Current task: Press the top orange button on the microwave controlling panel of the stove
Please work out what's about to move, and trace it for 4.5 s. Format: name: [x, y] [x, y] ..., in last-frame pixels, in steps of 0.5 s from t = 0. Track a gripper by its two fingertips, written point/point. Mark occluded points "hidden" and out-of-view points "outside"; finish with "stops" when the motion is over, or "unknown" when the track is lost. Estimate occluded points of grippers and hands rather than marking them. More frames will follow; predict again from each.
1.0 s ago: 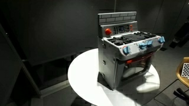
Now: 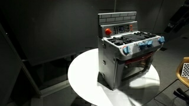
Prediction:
black robot gripper: [166, 32]/[175, 32] [158, 22]/[168, 21] [149, 21]/[159, 19] [141, 23]/[150, 22] [137, 24]/[146, 23] [134, 26]/[143, 24] [132, 27]/[141, 25] [132, 27]/[141, 26] [135, 28]/[145, 27] [148, 25]/[159, 24]

